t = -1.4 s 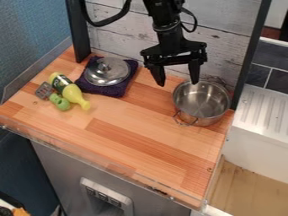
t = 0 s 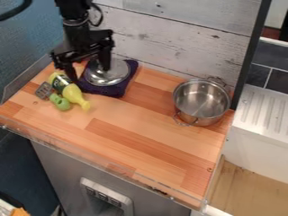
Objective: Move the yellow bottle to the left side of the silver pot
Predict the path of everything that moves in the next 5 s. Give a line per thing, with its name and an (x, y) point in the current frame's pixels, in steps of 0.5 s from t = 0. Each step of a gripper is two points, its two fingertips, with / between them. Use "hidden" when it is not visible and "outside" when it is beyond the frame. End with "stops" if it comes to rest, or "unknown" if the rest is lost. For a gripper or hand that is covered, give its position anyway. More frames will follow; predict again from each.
yellow bottle: (68, 89) (68, 89) (67, 91) (68, 90) (69, 90) (90, 76) (120, 74) (142, 85) (148, 92) (151, 92) (154, 90)
spatula with green handle: (53, 97) (53, 97) (50, 98) (52, 100) stops
black robot gripper: (75, 82)/(107, 70) (58, 92)/(87, 80) (51, 101)/(80, 90) (56, 100)/(79, 91) (61, 99)/(78, 92) (79, 86)/(101, 81) (108, 84)/(132, 83) (131, 93)/(152, 96) (137, 97)/(157, 101) (138, 97)/(160, 101) (137, 95)/(164, 100)

